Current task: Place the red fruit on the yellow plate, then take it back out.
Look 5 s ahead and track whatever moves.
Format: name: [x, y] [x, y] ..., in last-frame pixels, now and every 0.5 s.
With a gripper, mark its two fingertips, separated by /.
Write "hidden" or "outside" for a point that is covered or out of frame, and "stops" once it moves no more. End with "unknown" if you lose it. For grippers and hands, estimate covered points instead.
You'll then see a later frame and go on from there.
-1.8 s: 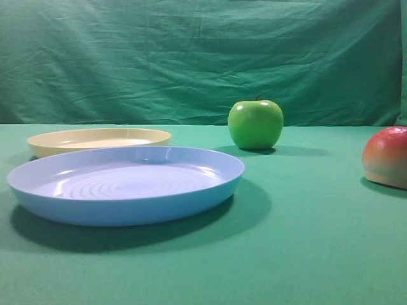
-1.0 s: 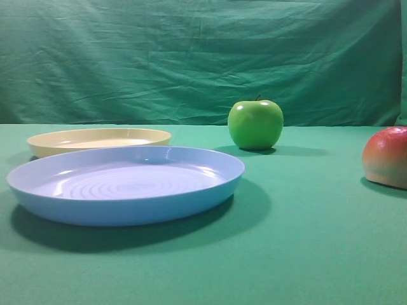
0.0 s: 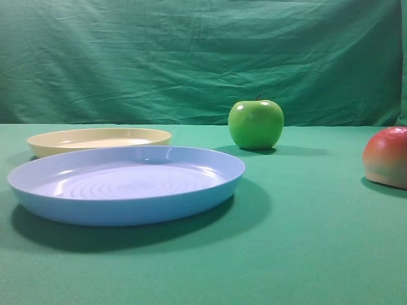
red fruit: [397, 158] [397, 158] [397, 158] [397, 158] [397, 158] [397, 158] [399, 156] [358, 96] [227, 66] [123, 79] [112, 125]
black robot gripper: outside outside outside outside [384, 81]/[406, 78] [373, 128]/[406, 123] [377, 168]/[406, 157] [338, 116]/[374, 103] [205, 79]/[245, 69] [100, 88]/[139, 80] [86, 127]/[129, 120]

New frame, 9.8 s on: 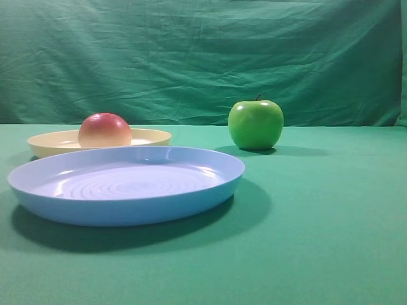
black robot gripper: outside outside outside outside outside outside outside outside [180, 30]/[190, 34] [114, 71]/[146, 79] [74, 108]/[132, 112]

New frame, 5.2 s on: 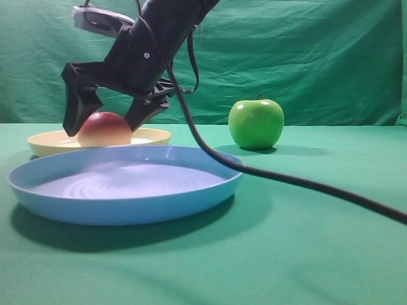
red fruit: [105, 132] [106, 117] [107, 109] hidden [390, 65] [397, 95] [402, 142] [405, 160] stops
black robot gripper: [70, 135]/[128, 132] [83, 129]/[125, 121] [90, 125]/[123, 114] outside [378, 81]/[406, 72] [384, 115]/[406, 104] [372, 153]/[406, 145] [349, 114]/[406, 113] outside outside outside

